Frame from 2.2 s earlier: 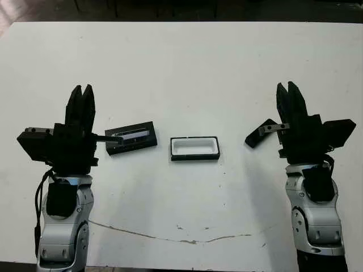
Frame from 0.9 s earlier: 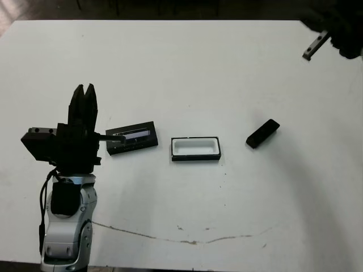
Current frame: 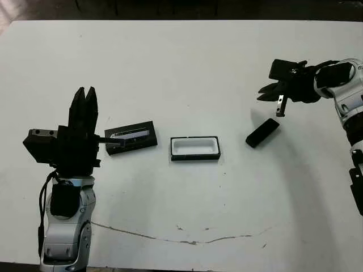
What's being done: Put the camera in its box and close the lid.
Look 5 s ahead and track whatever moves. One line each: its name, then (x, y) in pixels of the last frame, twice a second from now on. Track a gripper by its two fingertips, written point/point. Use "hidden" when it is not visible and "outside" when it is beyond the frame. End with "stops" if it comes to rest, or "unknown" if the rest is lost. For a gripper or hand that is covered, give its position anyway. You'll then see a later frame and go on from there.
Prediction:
small black camera: (263, 134) (263, 134) (268, 138) (271, 147) (271, 155) (271, 156) (271, 156) (269, 160) (267, 164) stops
right gripper: (257, 99)/(258, 92) (256, 118)/(258, 113) (269, 126)/(271, 120) (270, 140)/(271, 133) (272, 142)/(272, 134) (294, 111)/(298, 104) (292, 130)/(296, 123) (288, 157)/(290, 149) (292, 155)/(294, 147) (292, 142)/(298, 133) (286, 131)/(297, 122)

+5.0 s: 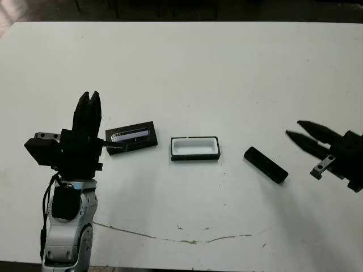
small black camera: (266, 165) (266, 165) (266, 165) (266, 165) (267, 164) (266, 138) (239, 105) (214, 108) (207, 128) (205, 136) (205, 140)
left gripper: (87, 92)/(96, 91) (86, 92)/(95, 91) (85, 91)/(94, 91) (79, 94)/(90, 93) (79, 94)/(89, 94) (80, 95)/(90, 94) (81, 94)/(91, 93) stops
right gripper: (286, 131)/(297, 122) (264, 157)/(290, 128) (255, 173)/(285, 142) (255, 181)/(272, 163) (259, 176)/(274, 163) (260, 150)/(274, 137) (237, 118)/(246, 101) (216, 119)/(218, 101) (212, 137)/(210, 119) (211, 145)/(209, 127) (210, 148)/(208, 131)

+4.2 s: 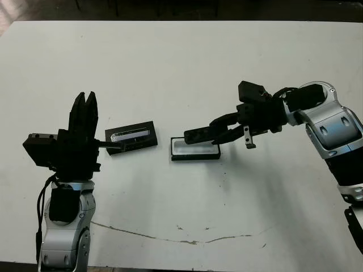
small black camera: (206, 134) (205, 138) (204, 141) (203, 144) (199, 145) (193, 146) stops
left gripper: (83, 92)/(92, 92) (84, 93)/(93, 93) (84, 94)/(94, 93) (85, 95)/(95, 94) (86, 96)/(95, 96) (86, 97)/(96, 97) (86, 98)/(96, 97) (86, 99)/(96, 98) (76, 93)/(86, 93) (69, 53)/(81, 60) (112, 77)/(116, 108)
right gripper: (212, 143)/(209, 125) (211, 146)/(209, 128) (210, 150)/(208, 132) (208, 152)/(206, 135) (204, 153)/(202, 136) (199, 154)/(196, 135) (202, 142)/(204, 106) (205, 109)/(226, 60) (231, 105)/(258, 82) (253, 105)/(260, 100) (257, 103)/(264, 97)

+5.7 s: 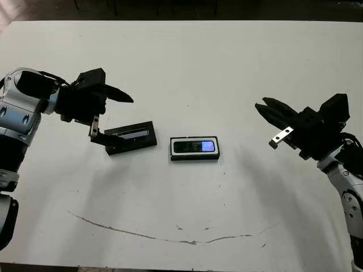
black printed box lid: (131, 138) (131, 138) (131, 138) (132, 127) (132, 112) (133, 98) (149, 111) (165, 124) (181, 137) (182, 139) (184, 140)
left gripper: (134, 102)/(125, 141) (129, 110)/(127, 151) (124, 116)/(125, 157) (121, 113)/(125, 147) (119, 107)/(126, 132) (117, 101)/(126, 118) (133, 112)/(142, 129) (148, 122)/(157, 141) (163, 132)/(172, 152) (164, 135)/(173, 156) (166, 137)/(175, 157)
right gripper: (255, 104)/(263, 99) (254, 105)/(262, 99) (254, 105)/(262, 100) (255, 107)/(262, 101) (255, 108)/(263, 102) (256, 110)/(263, 104) (256, 110)/(263, 104) (255, 111)/(263, 104) (255, 111)/(263, 105) (256, 112)/(263, 106) (256, 114)/(263, 108)

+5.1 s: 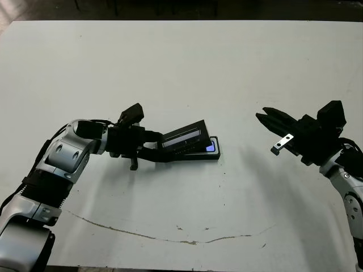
black printed box lid: (184, 140) (188, 142) (192, 143) (195, 144) (199, 146) (198, 148) stops
left gripper: (166, 137)/(175, 158) (169, 137)/(178, 158) (173, 136)/(181, 159) (176, 135)/(184, 160) (180, 135)/(188, 160) (176, 134)/(181, 166) (168, 132)/(169, 172) (136, 108)/(148, 150) (144, 86)/(167, 108) (178, 108)/(193, 115) (197, 142)/(202, 147)

